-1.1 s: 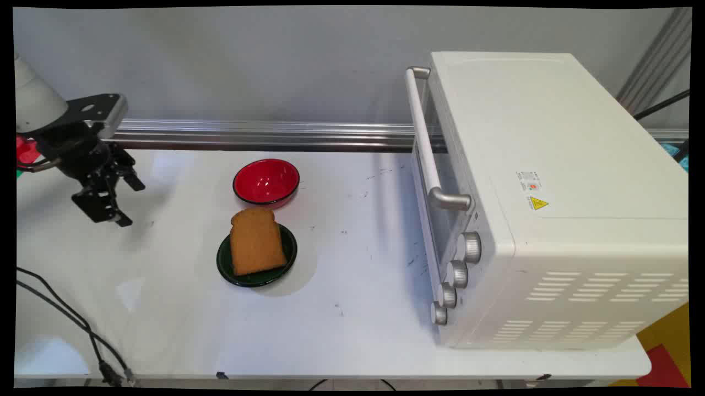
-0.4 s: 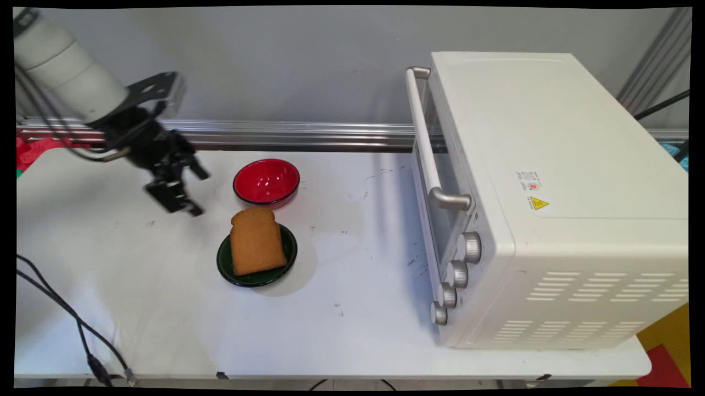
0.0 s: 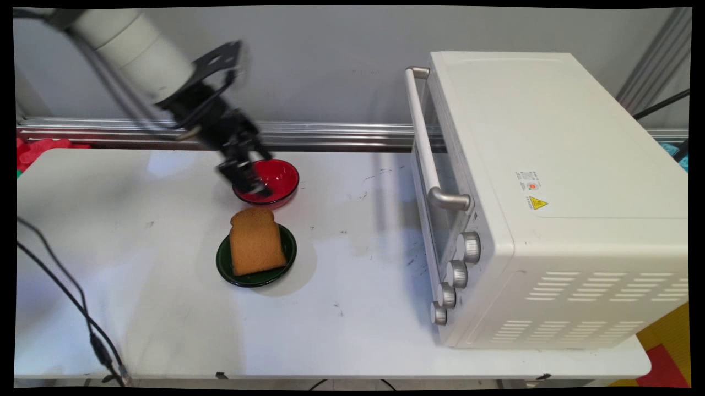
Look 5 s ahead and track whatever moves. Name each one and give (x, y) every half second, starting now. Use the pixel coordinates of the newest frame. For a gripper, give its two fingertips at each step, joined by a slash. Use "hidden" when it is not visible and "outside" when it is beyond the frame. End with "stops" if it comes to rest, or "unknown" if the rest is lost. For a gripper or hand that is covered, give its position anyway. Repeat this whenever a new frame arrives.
toaster oven glass door with handle: (434, 176) (434, 176) (434, 176) (434, 176) (434, 176) (434, 176) (434, 176) (432, 176) (415, 178) (392, 184) (378, 190)
black two-finger gripper: (267, 194)/(269, 157) (342, 164)/(338, 126) (391, 142)/(387, 107) (425, 130)/(419, 96) (437, 125)/(428, 98) (437, 123)/(432, 108) (436, 122)/(434, 115) (435, 129)/(432, 123) (411, 142)/(409, 136) (370, 159)/(369, 153) (344, 171)/(344, 164)

